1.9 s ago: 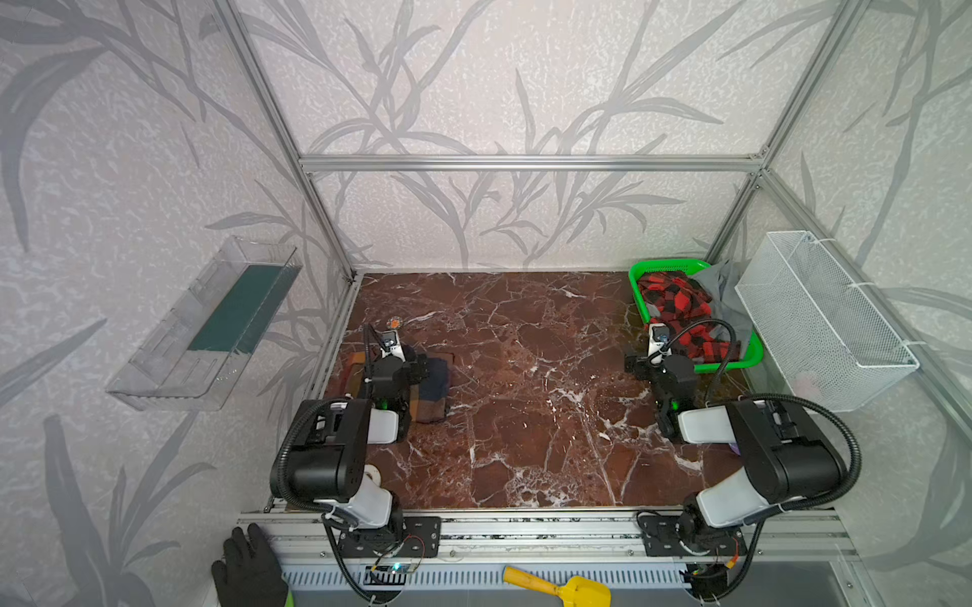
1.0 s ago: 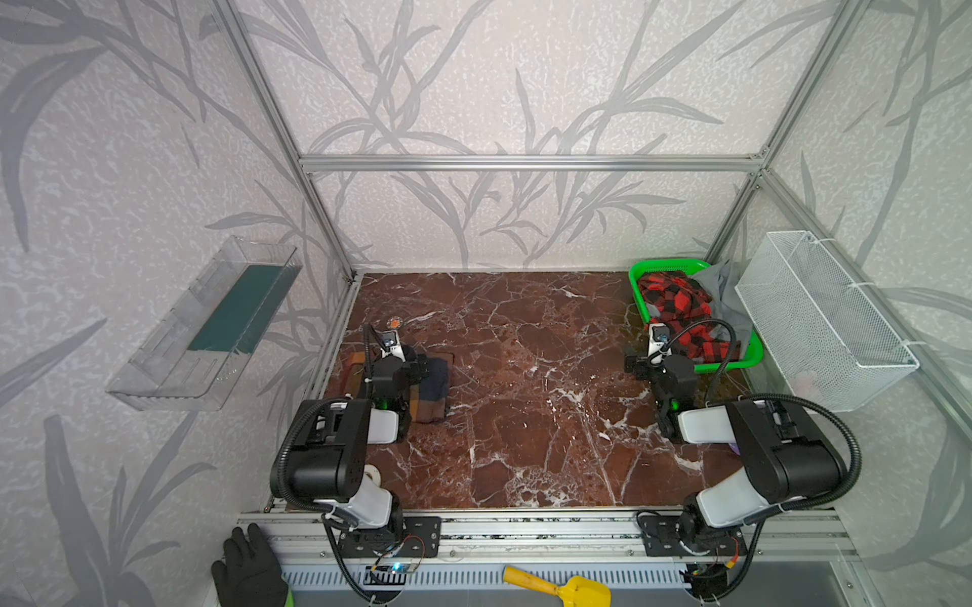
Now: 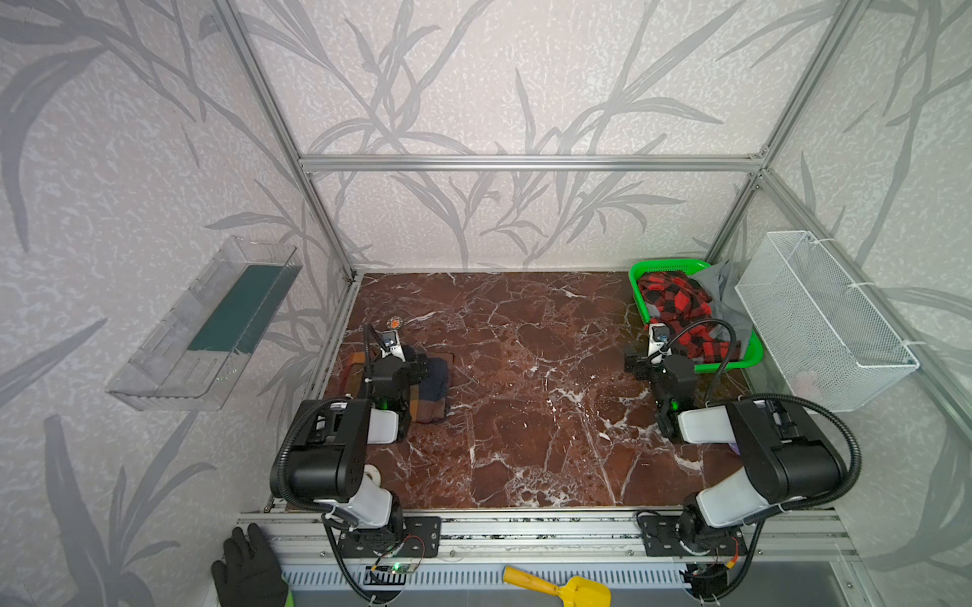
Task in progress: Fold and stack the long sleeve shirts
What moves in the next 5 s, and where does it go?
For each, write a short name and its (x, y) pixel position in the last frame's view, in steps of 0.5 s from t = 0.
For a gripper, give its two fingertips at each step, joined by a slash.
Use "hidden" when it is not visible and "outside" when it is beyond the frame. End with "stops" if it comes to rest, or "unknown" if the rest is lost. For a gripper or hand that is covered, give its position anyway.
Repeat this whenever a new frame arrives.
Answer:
red and black plaid shirt: (687, 316) (687, 316) (687, 316) (687, 316) (687, 316) (687, 316) (687, 316) (685, 319) (674, 308) (638, 291) (556, 335)
left gripper: (383, 355)/(424, 355) (383, 355)/(424, 355) (376, 333)/(422, 332) (384, 319)/(423, 314) (402, 320)/(432, 313) (415, 334)/(443, 326) (418, 334)/(447, 326) (418, 334)/(447, 326) (419, 334)/(448, 328) (426, 341)/(453, 331) (459, 376)/(475, 346)
right gripper: (627, 357)/(668, 355) (627, 357)/(668, 355) (624, 323)/(669, 321) (635, 310)/(674, 307) (649, 316)/(679, 310) (652, 328)/(677, 322) (656, 329)/(665, 326) (668, 305)/(673, 302) (654, 265)/(658, 261) (623, 205)/(626, 197) (579, 223)/(580, 217)

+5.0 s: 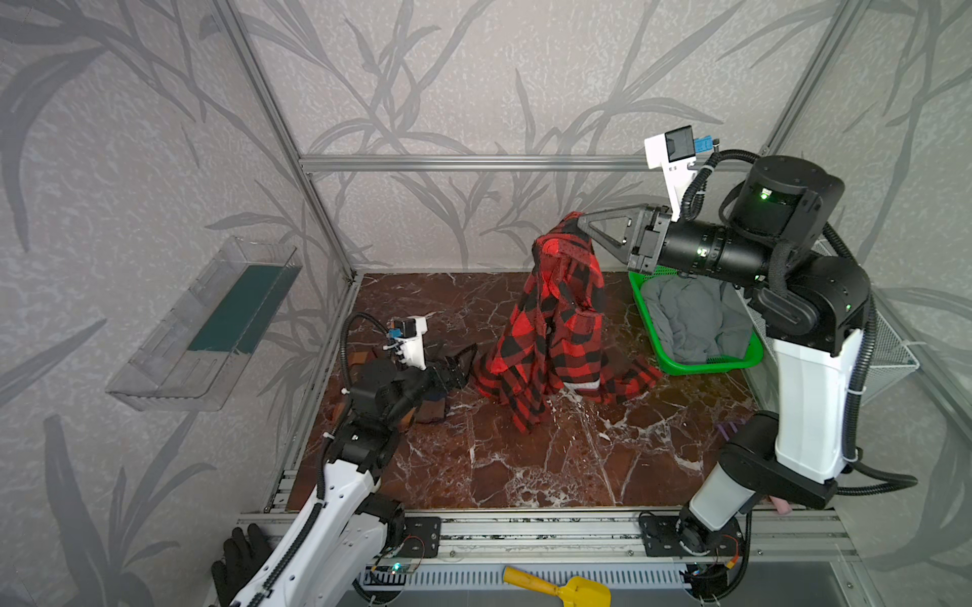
red and black plaid shirt: (556, 335) (544, 348) (552, 350) (556, 356) (554, 359) (535, 354) (503, 369) (504, 388) stops
left gripper: (459, 376)/(475, 346) (498, 414)/(499, 390) (517, 415)/(514, 398) (505, 407)/(502, 401) (495, 396)/(492, 391) (454, 352)/(451, 348) (458, 323)/(458, 320) (492, 325)/(497, 328) (494, 320)/(507, 326) (500, 316)/(515, 320) (503, 317)/(518, 322)
right gripper: (579, 223)/(580, 217) (568, 238)/(569, 232) (566, 245)/(567, 239) (569, 256)/(571, 250) (576, 263)/(578, 257) (603, 263)/(604, 256) (629, 283)/(630, 274) (638, 293)/(636, 275) (559, 422)/(562, 408) (500, 472)/(510, 454) (480, 457)/(494, 437)

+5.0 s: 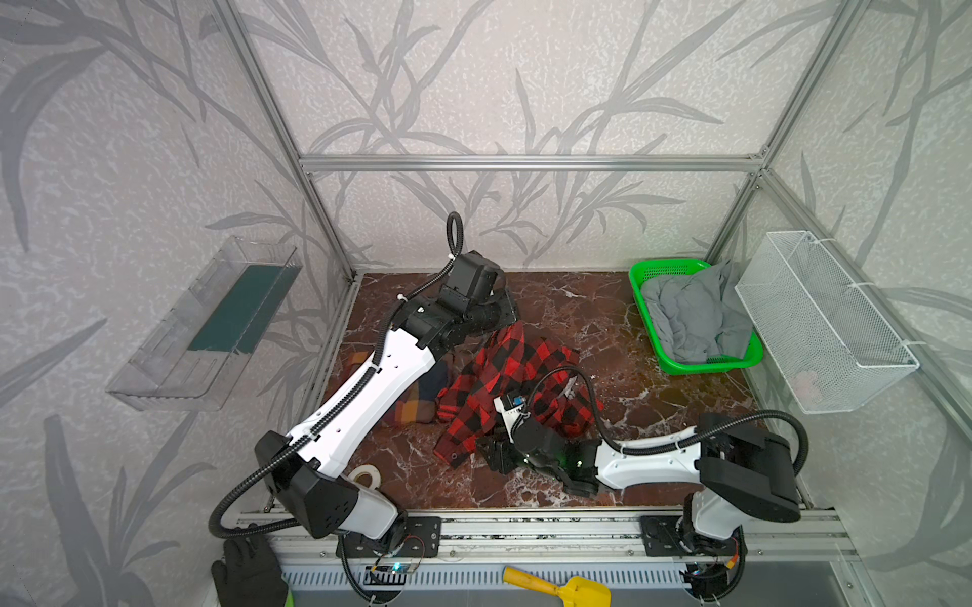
red and black plaid shirt: (506, 392) (506, 392) (511, 388) (534, 379) (566, 368) (587, 358) (595, 352) (600, 351) (553, 316) (578, 289) (609, 282)
left gripper: (503, 317)/(518, 322) (504, 317)/(518, 320) (492, 315)/(499, 322) (478, 351)/(480, 344) (475, 399)/(476, 375) (488, 422)/(494, 395) (494, 432)/(503, 407) (497, 402)/(501, 395) (494, 238)/(498, 240) (486, 229)/(492, 231) (479, 246)/(485, 247)
right gripper: (480, 457)/(494, 437) (484, 448)/(492, 440) (533, 400)/(539, 395) (592, 344)/(596, 340) (643, 296)/(648, 291) (666, 271)/(670, 267) (674, 256)/(679, 252) (685, 253)/(690, 249) (630, 191)/(635, 187) (684, 175)/(689, 170) (732, 185)/(738, 179)

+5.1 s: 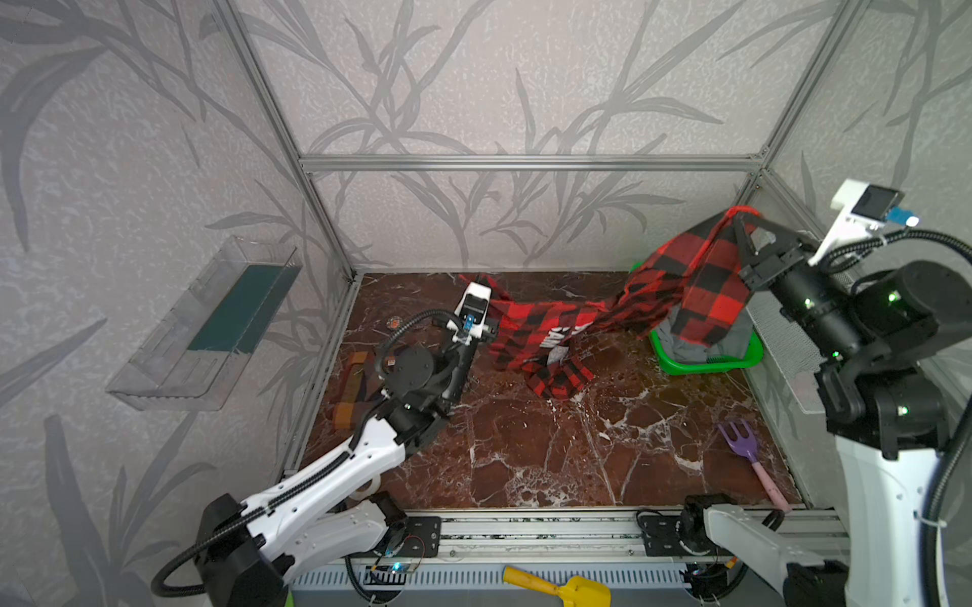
red and black plaid shirt: (623, 307) (585, 392) (568, 420) (559, 425) (559, 425) (563, 418) (575, 399) (575, 395) stops
left gripper: (478, 282)/(484, 284) (468, 414)/(472, 417) (454, 445)/(466, 455) (424, 443)/(466, 448) (419, 428)/(464, 431) (438, 417)/(481, 423) (478, 408)/(507, 423) (515, 385)/(536, 394) (525, 376)/(544, 382) (523, 366)/(534, 370) (506, 353)/(512, 356)
right gripper: (735, 220)/(741, 214) (705, 376)/(711, 372) (677, 440)/(688, 425) (668, 408)/(676, 382) (591, 396)/(594, 374) (561, 387)/(564, 378) (572, 362)/(575, 355) (575, 357)/(578, 351) stops

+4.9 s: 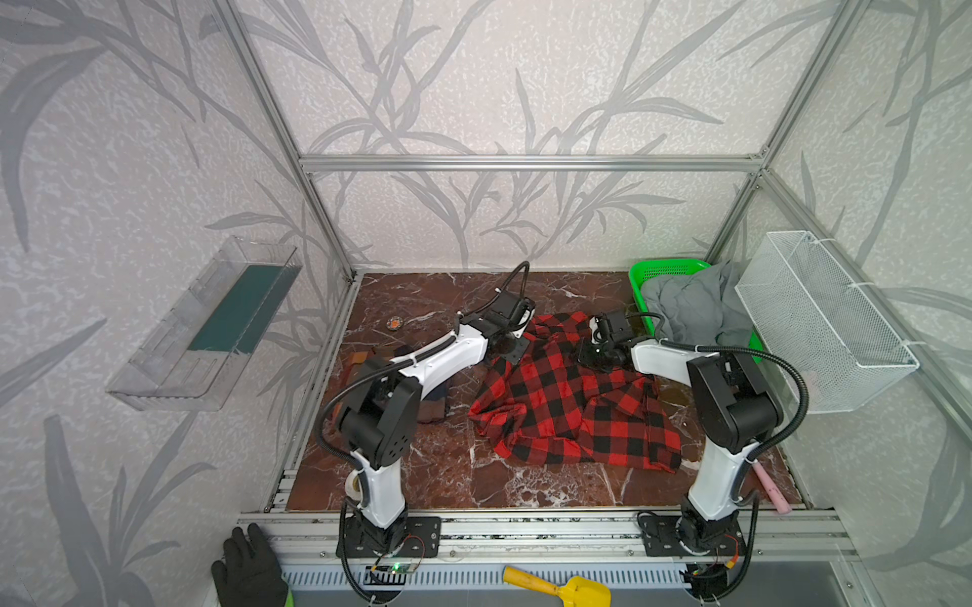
red and black plaid shirt: (571, 393) (558, 385) stops
folded brown and navy plaid shirt: (390, 387) (390, 387) (390, 387) (389, 387) (371, 386) (358, 384) stops
left gripper: (513, 355)/(519, 358) (458, 342)/(465, 344) (418, 370)/(443, 367) (394, 412)/(417, 404) (377, 414)/(398, 402) (378, 395)/(402, 383) (434, 398)/(450, 378) (474, 404)/(485, 380) (474, 404)/(486, 383) (472, 404)/(481, 390) (472, 406)/(479, 397)
right gripper: (580, 360)/(583, 354) (592, 359)/(595, 352) (597, 358)/(600, 352) (596, 359)/(599, 353) (597, 363)/(600, 356) (593, 365)/(596, 355) (594, 363)/(598, 348) stops

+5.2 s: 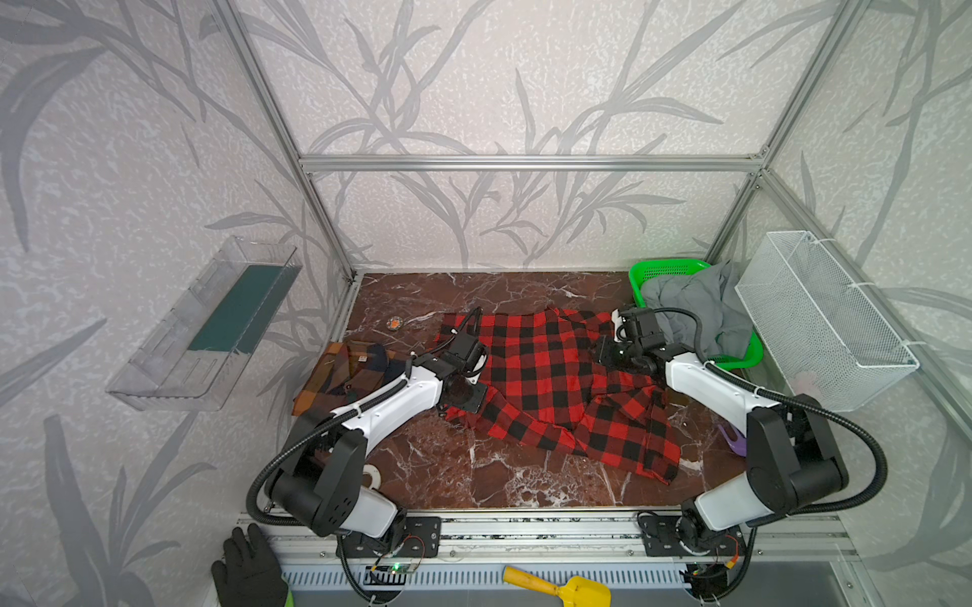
red and black plaid shirt: (553, 382) (551, 383) (547, 385) (546, 386) (544, 388) (541, 392) (538, 405) stops
left gripper: (472, 407)/(478, 399) (458, 409)/(463, 403) (440, 409)/(445, 405) (439, 411)/(447, 402) (440, 408)/(456, 393) (437, 375)/(462, 364) stops
right gripper: (598, 363)/(603, 346) (591, 373)/(595, 354) (573, 397)/(576, 374) (546, 429)/(547, 408) (538, 445)/(542, 434) (536, 463)/(541, 458) (518, 510)/(524, 505) (494, 497)/(506, 487) (459, 470)/(480, 466) (459, 442)/(481, 449) (456, 445)/(477, 457)

